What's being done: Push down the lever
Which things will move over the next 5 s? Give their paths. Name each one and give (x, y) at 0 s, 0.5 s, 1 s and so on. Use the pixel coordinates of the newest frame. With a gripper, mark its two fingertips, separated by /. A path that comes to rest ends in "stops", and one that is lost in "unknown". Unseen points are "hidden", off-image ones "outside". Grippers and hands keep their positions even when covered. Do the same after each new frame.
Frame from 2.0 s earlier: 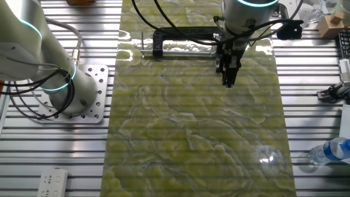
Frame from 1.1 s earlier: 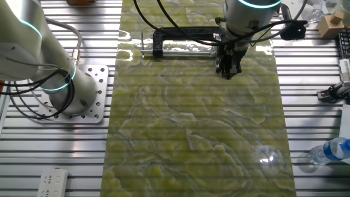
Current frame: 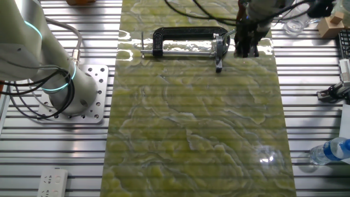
gripper: (237, 56)/(237, 56) (239, 45)/(239, 45) (241, 40)/(241, 40) (241, 40)/(241, 40) (239, 43)/(239, 43) (240, 43)/(240, 43) (239, 42)/(239, 42) (239, 41)/(239, 41) (238, 41)/(238, 41) (241, 35)/(241, 35) (241, 29)/(241, 29)

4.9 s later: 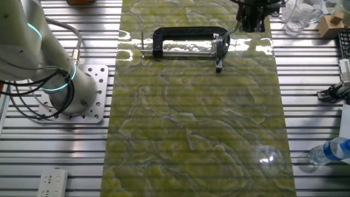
metal lever with brown handle: (234, 29) (233, 28) (232, 26) (231, 25) (231, 25) (231, 25) (231, 25) (230, 24) stops
gripper: (241, 30)/(241, 30) (241, 27)/(241, 27) (239, 23)/(239, 23) (237, 20)/(237, 20) (236, 20)/(236, 20) (236, 21)/(236, 21) (236, 21)/(236, 21) (236, 20)/(236, 20) (235, 16)/(235, 16) stops

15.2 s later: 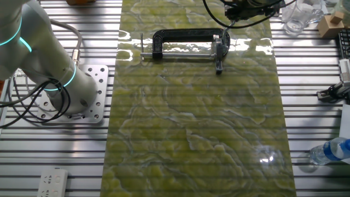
gripper: (232, 21)/(235, 20) (232, 21)/(235, 21) (231, 18)/(236, 18) (231, 4)/(242, 6) outside outside outside outside outside outside outside

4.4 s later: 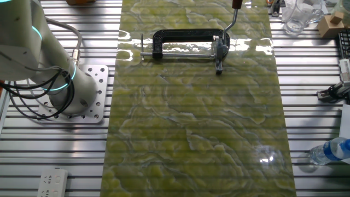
metal lever with brown handle: (230, 26) (230, 26) (231, 26) (231, 26) (231, 27) (232, 27) (233, 28) (234, 30) (234, 30) stops
gripper: outside outside outside outside outside outside outside outside outside (237, 3)/(237, 3) (237, 7)/(237, 7)

